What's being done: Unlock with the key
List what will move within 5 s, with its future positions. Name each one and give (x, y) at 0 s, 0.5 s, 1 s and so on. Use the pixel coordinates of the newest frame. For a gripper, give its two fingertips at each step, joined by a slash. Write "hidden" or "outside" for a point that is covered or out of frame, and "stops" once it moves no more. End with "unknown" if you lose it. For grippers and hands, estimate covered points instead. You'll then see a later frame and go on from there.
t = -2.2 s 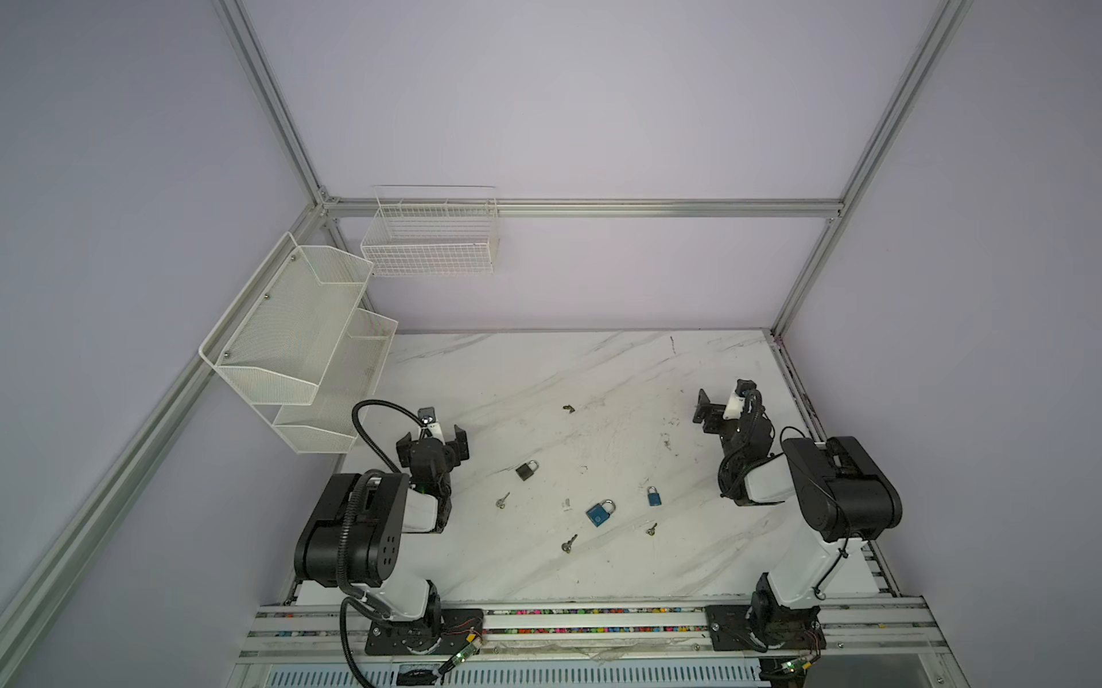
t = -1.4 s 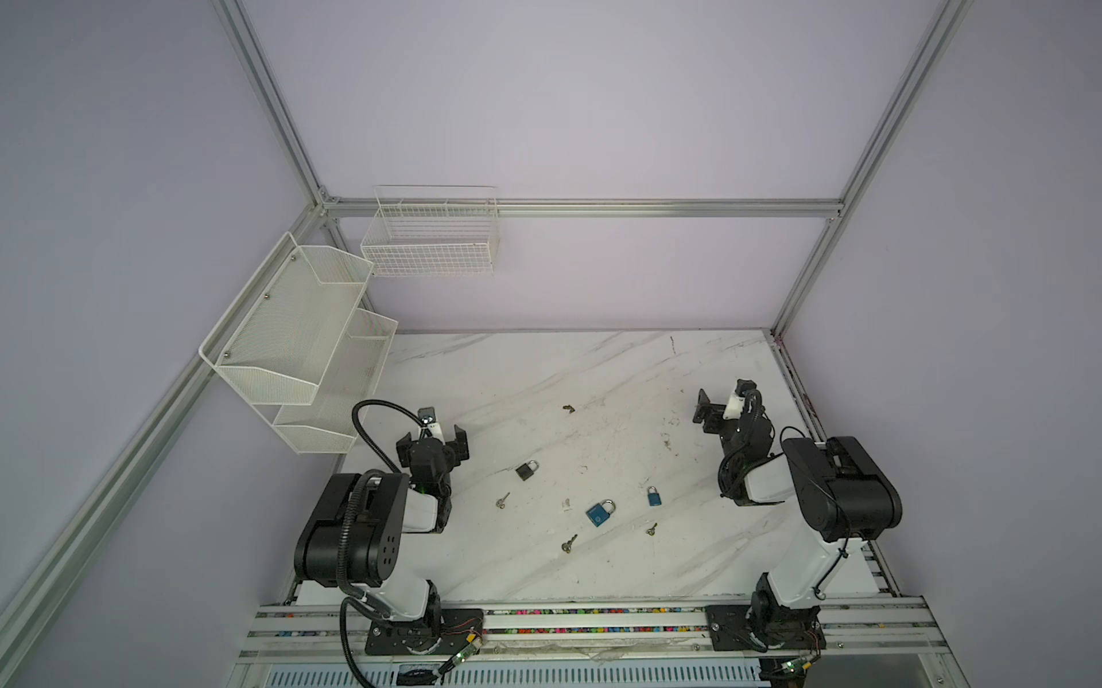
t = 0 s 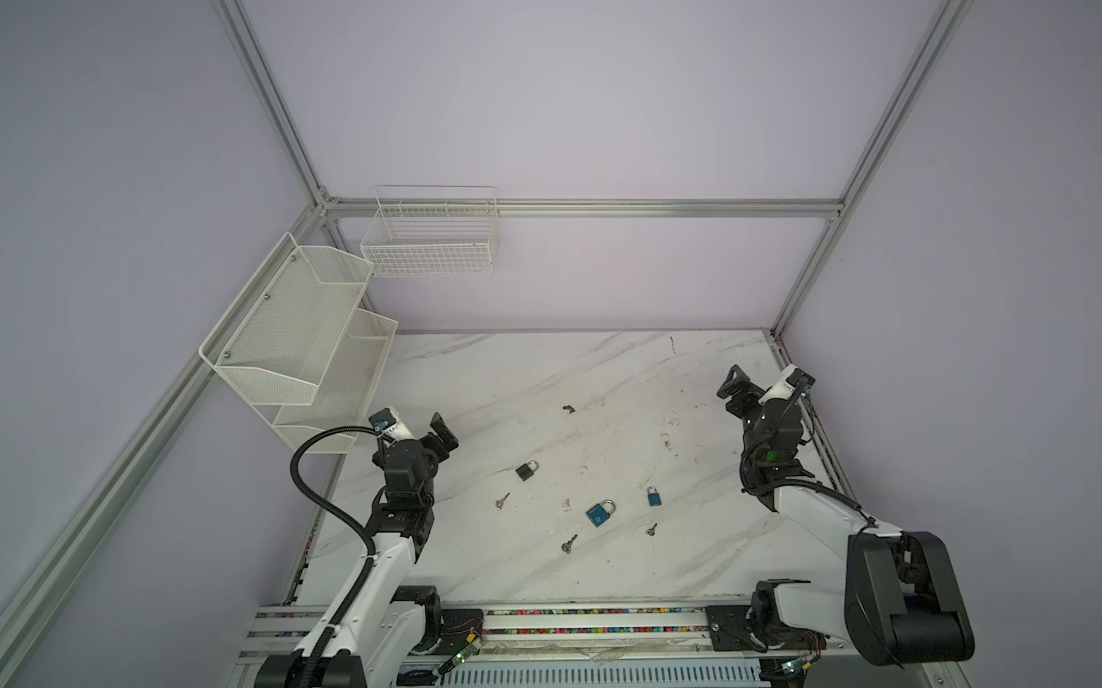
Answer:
robot's left gripper: (397, 437)/(437, 415) (423, 447)/(455, 424) (484, 460)/(515, 448) (526, 487)/(562, 484) (550, 488)/(588, 490) (550, 488)/(588, 489) (555, 489)/(593, 491) stops
robot's right gripper: (734, 367)/(769, 388) (705, 381)/(736, 404) (655, 428)/(692, 442) (638, 474)/(679, 484) (632, 515)/(669, 522) (647, 528)/(678, 533) (653, 532)/(677, 535) (649, 529)/(665, 532) (652, 531)/(663, 533) stops

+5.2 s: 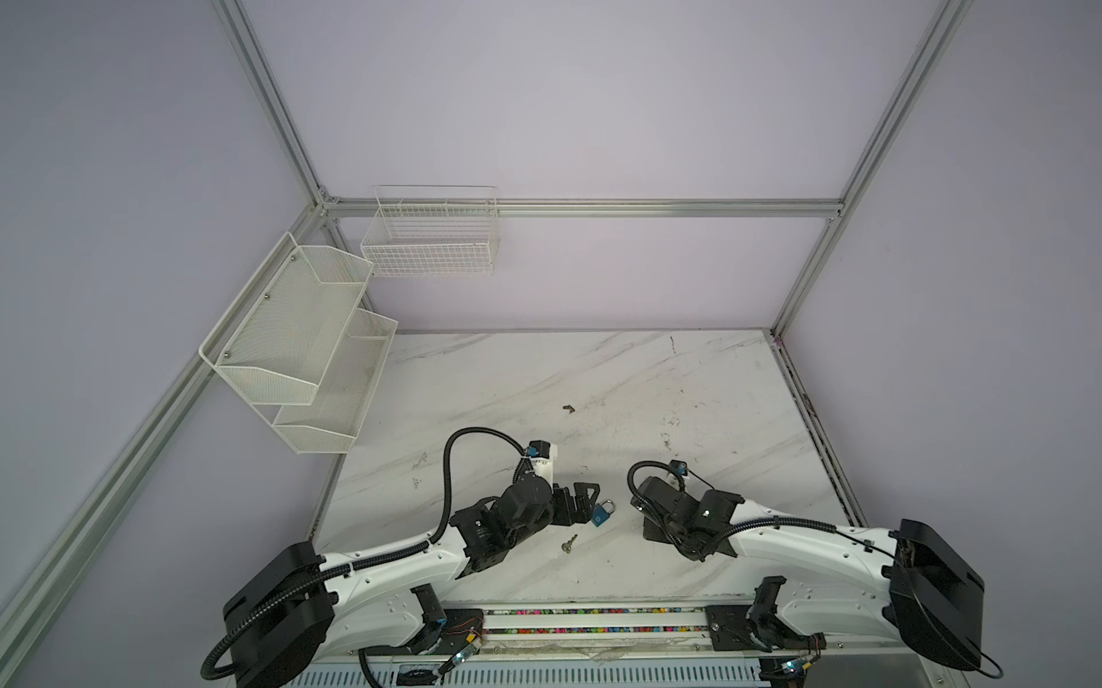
robot's left gripper: (560, 487)/(598, 488) (559, 469)/(594, 462) (553, 442)/(569, 421) (538, 412)/(564, 421) (560, 418)/(583, 441) (575, 426)/(585, 437) (580, 429)/(585, 435) (579, 428)/(582, 431) (579, 428)/(580, 429) (582, 429)/(582, 429) (591, 427)/(592, 428)
robot's right gripper: (659, 521)/(661, 521) (639, 484)/(641, 484) (599, 452)/(600, 451) (577, 416)/(579, 416) (574, 417)/(575, 417) (575, 419)/(576, 419) (578, 417)/(579, 417) (579, 416)/(580, 416) (580, 415)/(582, 415) (579, 412)/(598, 407) (586, 428)/(596, 421)

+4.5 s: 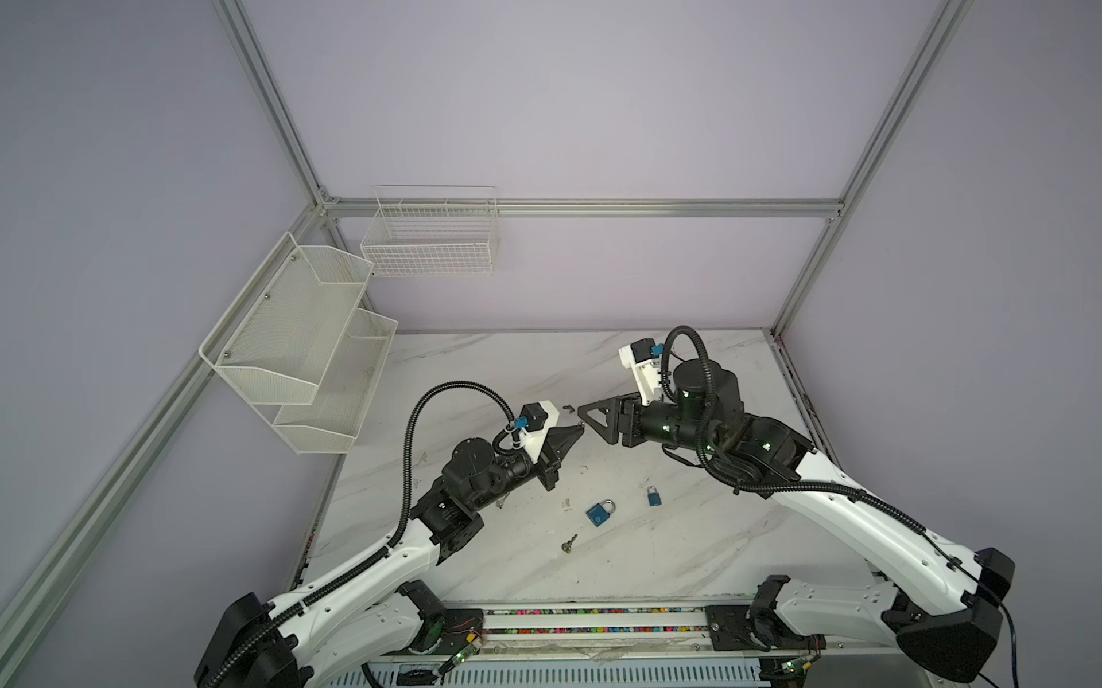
small silver key: (584, 425) (589, 427) (594, 427) (595, 422) (596, 410) (596, 388) (593, 381) (589, 377) (588, 376) (587, 375) (596, 371)
robot's left gripper: (582, 429)/(582, 429) (591, 427)/(592, 428) (596, 427)/(596, 429) (597, 426)/(597, 427) (587, 412)/(598, 425) (561, 387)/(572, 389) (583, 388)/(590, 388) (582, 380)/(587, 379) stops
robot's right gripper: (579, 412)/(598, 407) (586, 428)/(596, 421) (588, 421)/(593, 415) (592, 416)/(593, 415) (596, 408)/(597, 407) (602, 377)/(603, 378) (596, 371)/(596, 372) stops

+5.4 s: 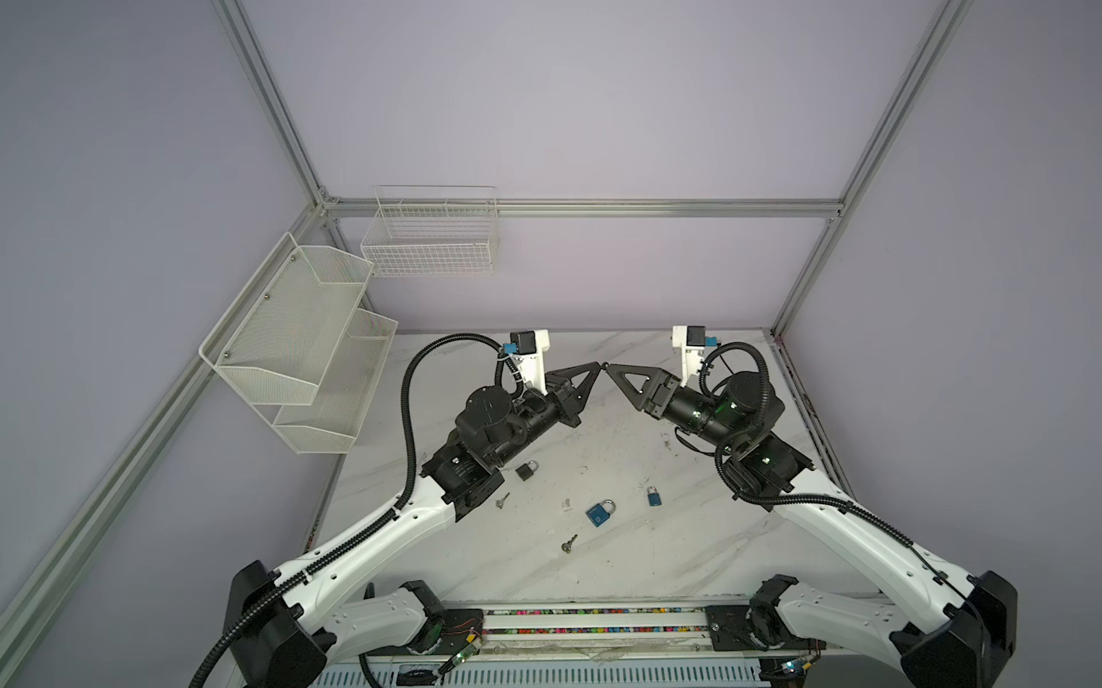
small silver key: (604, 366) (606, 402) (614, 411) (615, 413) (615, 413) (615, 413) (625, 413) (656, 411) (698, 418) stops
robot's left gripper: (597, 366)/(598, 366) (600, 399)/(601, 399) (610, 410)/(611, 410) (612, 411)/(613, 412) (613, 410)/(614, 410) (613, 409)/(614, 410) (609, 397)/(621, 409) (605, 394)/(626, 401) (624, 474)/(652, 479) (646, 488)/(675, 497) (639, 495)/(662, 504)
robot's right gripper: (609, 369)/(617, 371) (618, 412)/(622, 407) (613, 422)/(615, 416) (614, 421)/(615, 416) (616, 419)/(616, 416) (617, 419)/(617, 418) (629, 418)/(629, 417) (659, 418)/(660, 418) (700, 425)/(702, 426) stops

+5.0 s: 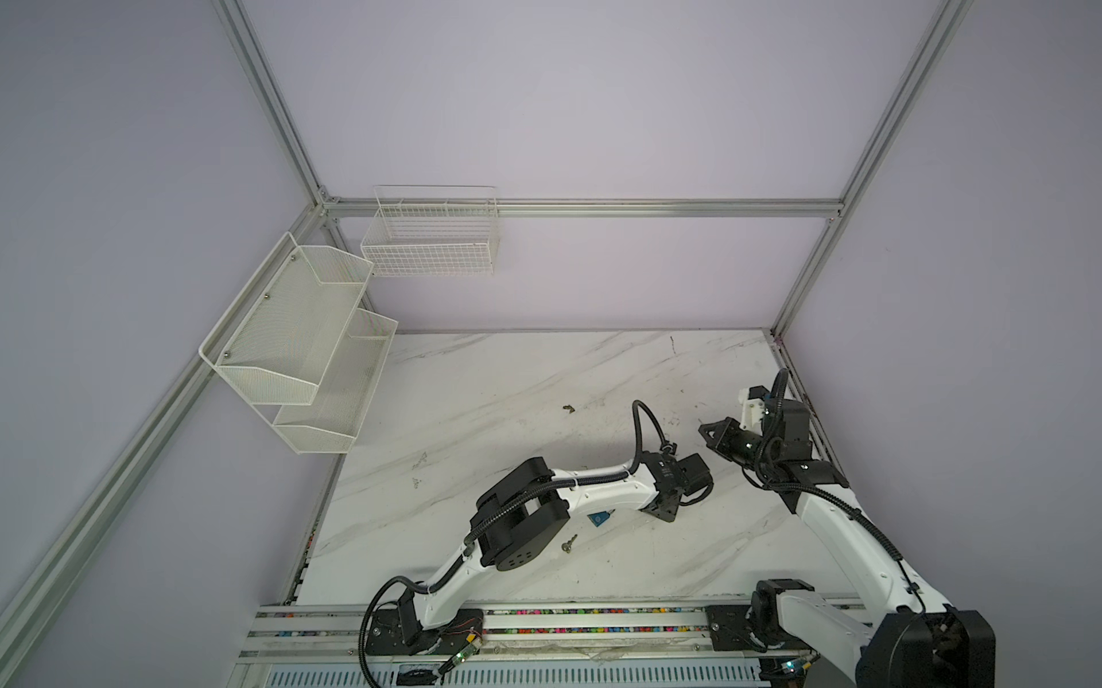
small silver key: (701, 423) (696, 423) (695, 424) (694, 425) (697, 423) (682, 421) (640, 430) (601, 444) (577, 443) stops
robot's left gripper: (639, 495)/(662, 504) (643, 495)/(664, 504) (645, 493)/(663, 501) (643, 492)/(657, 497) (644, 488)/(653, 490) (616, 434)/(626, 432) (568, 429)/(576, 424) stops
robot's right gripper: (701, 429)/(703, 430) (697, 429)/(698, 430) (696, 428)/(697, 429) (695, 430)/(696, 431) (696, 430)/(698, 431) (692, 420)/(693, 421) (633, 439)/(635, 439) (604, 450)/(606, 450) (578, 450)/(580, 450) stops

